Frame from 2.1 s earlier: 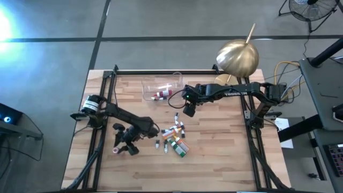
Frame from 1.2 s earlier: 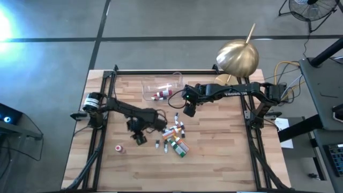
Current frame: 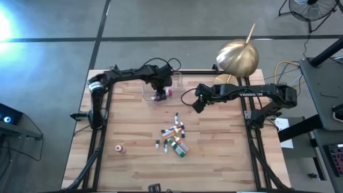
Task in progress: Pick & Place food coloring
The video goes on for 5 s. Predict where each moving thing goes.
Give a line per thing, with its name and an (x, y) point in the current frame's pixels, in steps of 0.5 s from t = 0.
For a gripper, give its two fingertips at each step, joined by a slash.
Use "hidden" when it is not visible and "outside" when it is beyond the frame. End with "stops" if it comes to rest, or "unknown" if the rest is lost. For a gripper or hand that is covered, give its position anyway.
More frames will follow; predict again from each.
red food coloring bottle: (163, 94) (163, 94) (162, 90) (143, 83) (143, 99) (140, 111) (138, 124) (136, 133) (137, 134) stops
robot's left gripper: (162, 88)/(163, 92) (162, 92)/(163, 96) (162, 86)/(162, 88) (141, 82)/(142, 85) (141, 98)/(142, 101) (132, 127)/(134, 129) (127, 134)/(129, 136) (135, 132)/(137, 135) (134, 134)/(136, 137) (134, 134)/(136, 136) (137, 131)/(140, 136)

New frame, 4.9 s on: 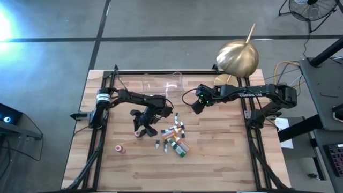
red food coloring bottle: (138, 135) (138, 136) (138, 136) (134, 137) hidden hidden hidden hidden (133, 135) (137, 124) (139, 115)
robot's left gripper: (136, 132)/(140, 137) (137, 128)/(140, 133) (137, 123)/(141, 129) (136, 128)/(140, 134) (137, 126)/(141, 132) (130, 129)/(134, 134) (131, 132)/(135, 137) (130, 133)/(133, 138) (131, 132)/(133, 138) (132, 134)/(133, 137) (135, 97)/(137, 100)

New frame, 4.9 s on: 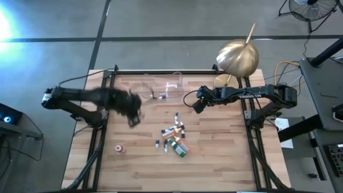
red food coloring bottle: (139, 115) hidden hidden hidden (149, 85) stops
robot's left gripper: (135, 107)/(136, 110) (143, 76)/(144, 78) (149, 80)/(151, 82) (147, 80)/(149, 83) (142, 72)/(146, 77) (131, 87)/(134, 92) (121, 124)/(121, 130) (118, 142)/(117, 149) (119, 144)/(118, 151) stops

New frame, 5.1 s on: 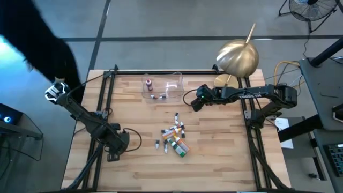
pink food coloring bottle: hidden (131, 121) hidden hidden hidden (156, 83) stops
robot's left gripper: (119, 146)/(119, 149) (129, 113)/(130, 116) (147, 84)/(148, 87) (159, 80)/(161, 83) (155, 79)/(156, 82) (155, 79)/(156, 82) (155, 78)/(157, 81) (154, 76)/(156, 81) (155, 70)/(158, 77) (150, 87)/(152, 94) (144, 100)/(146, 106)
robot's right gripper: (196, 101)/(201, 98) (196, 101)/(201, 98) (196, 101)/(201, 99) (196, 100)/(201, 98) (196, 101)/(201, 98) (196, 100)/(201, 98) (196, 100)/(201, 98) (196, 100)/(201, 98) (196, 103)/(200, 98) (192, 120)/(193, 113) (181, 131)/(180, 124)

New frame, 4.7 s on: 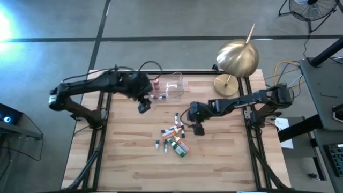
orange food coloring bottle: (170, 133) (170, 133) (170, 133) hidden hidden (214, 133) (221, 146) (222, 149) stops
robot's left gripper: (146, 94)/(149, 101) (141, 101)/(143, 108) (138, 101)/(140, 108) (137, 100)/(139, 107) (137, 96)/(139, 104) (137, 96)/(139, 103) (137, 96)/(139, 104) (137, 98)/(138, 105) (138, 97)/(140, 105) stops
robot's right gripper: (188, 127)/(187, 120) (178, 132)/(177, 125) (175, 135)/(174, 129) (177, 133)/(176, 130) (194, 124)/(196, 121) (213, 139)/(216, 137) (228, 153)/(231, 151) (222, 154)/(227, 151) (221, 146)/(227, 142) (219, 145)/(227, 143) (220, 150)/(228, 149)

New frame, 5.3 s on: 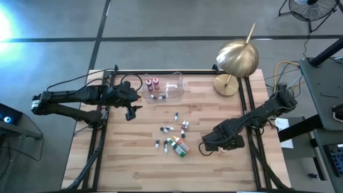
robot's left gripper: (139, 97)/(141, 105) (139, 96)/(141, 104) (133, 96)/(135, 104) (122, 95)/(125, 102) (117, 96)/(120, 102) (116, 95)/(119, 102) (119, 96)/(123, 102) (118, 93)/(122, 99) stops
robot's right gripper: (219, 151)/(227, 150) (221, 151)/(227, 150) (213, 144)/(216, 144) (190, 117)/(193, 116) (174, 92)/(177, 91) (176, 92)/(179, 90) (179, 93)/(182, 92) (176, 93)/(179, 91) (176, 91)/(179, 90) (176, 92)/(179, 90) (176, 98)/(179, 95)

